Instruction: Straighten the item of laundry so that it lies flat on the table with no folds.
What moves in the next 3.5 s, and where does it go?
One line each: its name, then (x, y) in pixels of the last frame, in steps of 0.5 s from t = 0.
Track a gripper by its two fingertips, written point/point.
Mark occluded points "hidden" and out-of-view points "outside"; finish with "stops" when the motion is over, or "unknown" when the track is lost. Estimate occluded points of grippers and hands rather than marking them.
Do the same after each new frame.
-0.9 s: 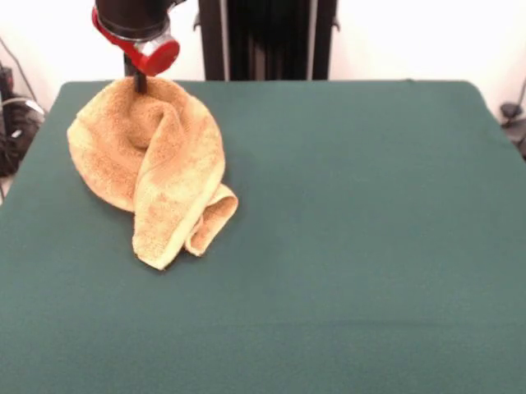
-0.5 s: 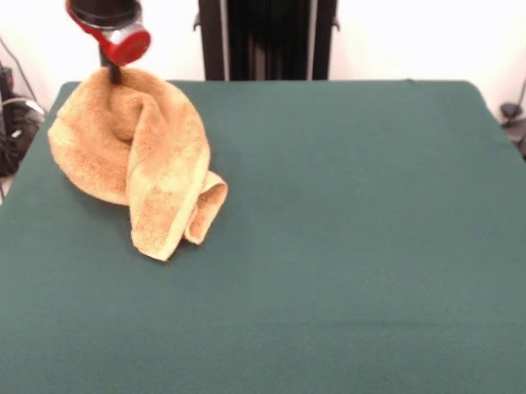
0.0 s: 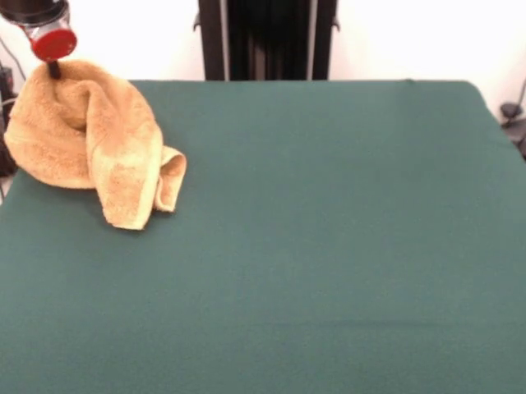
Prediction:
orange towel: (95, 140) (93, 143) (100, 143) (114, 144) (119, 152) (133, 158) (154, 184) (162, 203)
robot gripper: (56, 78)/(51, 72) (60, 85)/(56, 78) (88, 88)/(82, 82) (133, 96)/(125, 88) (149, 111)/(139, 101) (159, 149)/(149, 136) (183, 193)/(171, 179) (189, 212)/(178, 197)

